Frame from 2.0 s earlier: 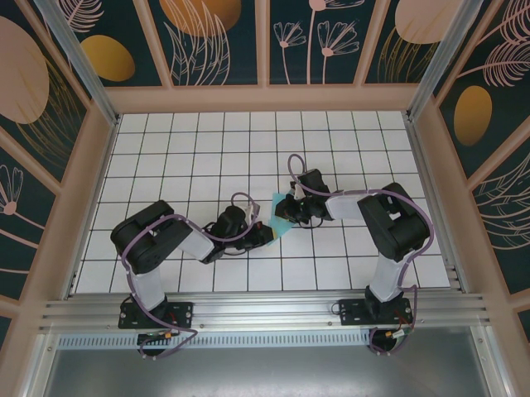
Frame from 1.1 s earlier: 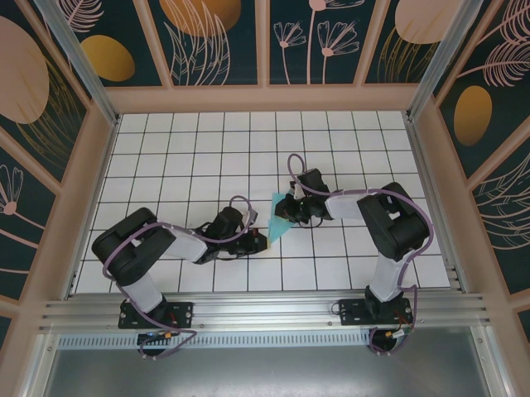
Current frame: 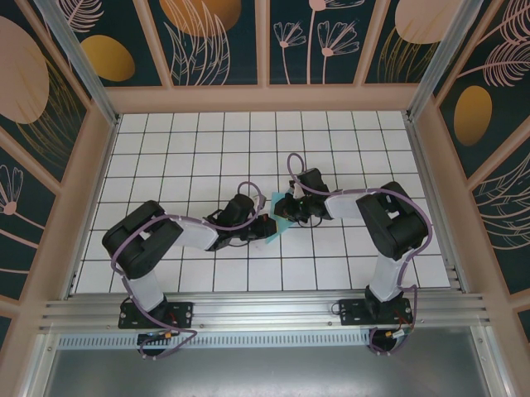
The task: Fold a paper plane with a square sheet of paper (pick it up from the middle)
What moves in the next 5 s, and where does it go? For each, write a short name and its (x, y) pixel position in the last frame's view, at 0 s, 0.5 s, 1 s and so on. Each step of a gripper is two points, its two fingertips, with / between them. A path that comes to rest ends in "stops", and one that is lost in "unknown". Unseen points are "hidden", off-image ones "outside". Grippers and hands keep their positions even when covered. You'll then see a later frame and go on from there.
robot's left gripper: (277, 228)/(277, 228) (274, 232)/(275, 231) (274, 231)/(275, 231) (274, 231)/(275, 231) (275, 231)/(275, 231) (275, 232)/(275, 232) (275, 232)/(275, 232) (268, 231)/(268, 231) (282, 214)/(283, 214) (279, 228)/(280, 228) (279, 229)/(279, 229)
robot's right gripper: (275, 213)/(278, 214) (274, 213)/(277, 214) (275, 212)/(278, 213) (281, 208)/(284, 210) (276, 213)/(279, 215) (280, 200)/(284, 201) (285, 190)/(289, 192) (285, 190)/(288, 192) (281, 208)/(285, 209) (281, 209)/(284, 211) (285, 197)/(289, 199)

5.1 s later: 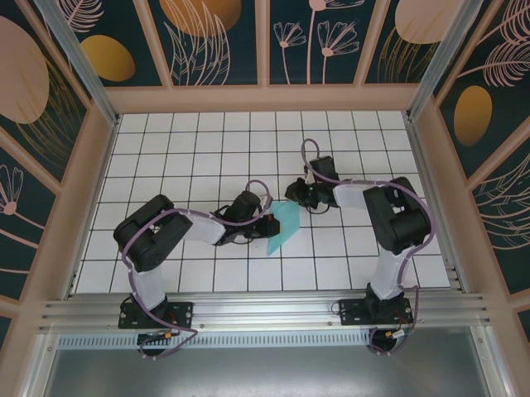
robot's left gripper: (279, 229)/(279, 229) (279, 229)/(279, 229) (279, 229)/(279, 229) (278, 229)/(279, 229) (278, 230)/(279, 230) (279, 229)/(279, 229) (279, 230)/(280, 230) (281, 229)/(281, 229) (278, 237)/(278, 237) (274, 246)/(275, 246) (274, 251)/(275, 251)
robot's right gripper: (286, 195)/(290, 197) (289, 190)/(292, 192) (284, 210)/(287, 212) (287, 201)/(290, 203) (292, 193)/(295, 195) (287, 198)/(290, 200) (282, 210)/(284, 211) stops

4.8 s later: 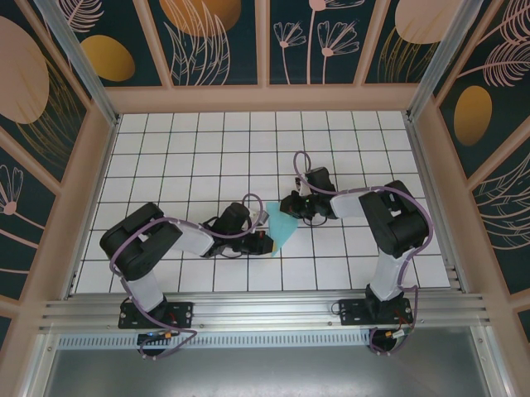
robot's left gripper: (274, 250)/(275, 250) (272, 254)/(272, 254) (268, 259)/(269, 259) (281, 239)/(281, 239) (275, 253)/(276, 253) (269, 249)/(270, 249) (277, 212)/(278, 212) (274, 220)/(274, 220) (271, 224)/(272, 224) stops
robot's right gripper: (281, 209)/(282, 210) (280, 209)/(282, 210) (280, 209)/(282, 210) (279, 209)/(281, 210) (279, 208)/(281, 209) (277, 208)/(281, 209) (290, 204)/(298, 207) (293, 221)/(301, 226) (292, 221)/(299, 226) (288, 219)/(295, 224) (285, 218)/(291, 224)

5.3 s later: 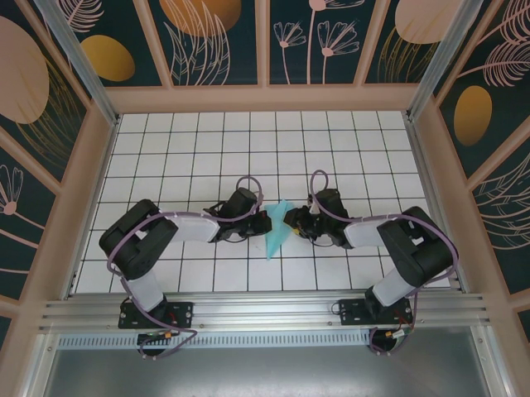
light blue folded paper: (278, 226) (277, 224) (276, 224) (274, 223) (275, 222) (273, 222) (287, 205) (304, 222) (287, 222) (282, 220) (276, 219)
robot's left gripper: (270, 226)/(271, 226) (270, 219)/(270, 219) (269, 221)/(269, 221) (266, 222)/(267, 222) (267, 232)/(268, 232) (268, 233)/(269, 233) (252, 210)/(253, 210) (217, 209)/(220, 208) (206, 212)/(209, 209) (222, 213)/(226, 211) (247, 217)/(250, 216)
robot's right gripper: (283, 220)/(288, 225) (278, 218)/(283, 223) (273, 221)/(277, 224) (273, 220)/(275, 221) (272, 220)/(275, 222) (272, 222)/(273, 223) (287, 197)/(288, 198) (303, 211)/(304, 211) (274, 219)/(286, 214) (263, 206)/(279, 205) (281, 221)/(282, 221)

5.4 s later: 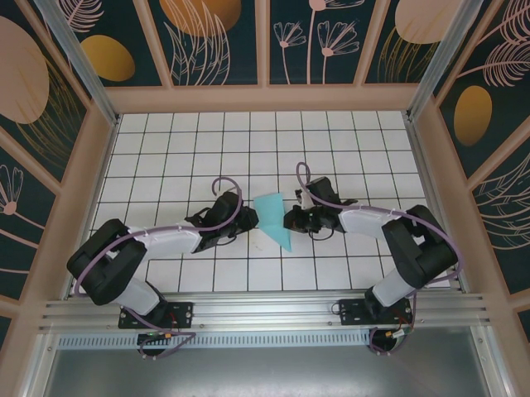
light blue folded paper: (272, 218) (277, 221) (277, 219) (278, 219) (282, 217) (284, 215) (284, 215) (283, 215) (281, 212) stops
robot's left gripper: (252, 218)/(256, 217) (254, 220)/(263, 216) (259, 223)/(269, 217) (265, 222)/(274, 217) (276, 216)/(278, 215) (275, 214)/(276, 213) (276, 213)/(277, 212) (276, 212)/(277, 212) (272, 212)/(277, 209) (253, 199)/(264, 191) (257, 203)/(265, 197)
robot's right gripper: (283, 224)/(285, 225) (288, 228)/(290, 229) (288, 228)/(290, 229) (288, 228)/(290, 229) (287, 227)/(290, 228) (287, 226)/(296, 226) (280, 240)/(291, 232) (284, 234)/(289, 230) (285, 231)/(286, 231) (286, 230)/(286, 230) (290, 228)/(290, 228)

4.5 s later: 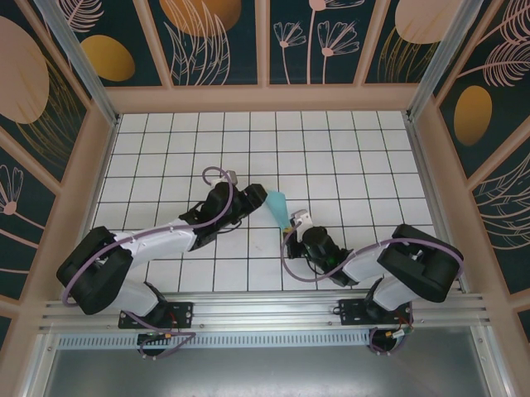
robot's left gripper: (253, 199)/(264, 191) (257, 203)/(265, 197) (265, 207)/(272, 202) (278, 208)/(285, 203) (283, 214)/(290, 209) (284, 212)/(291, 208) (281, 205)/(289, 200) (287, 211)/(294, 206) stops

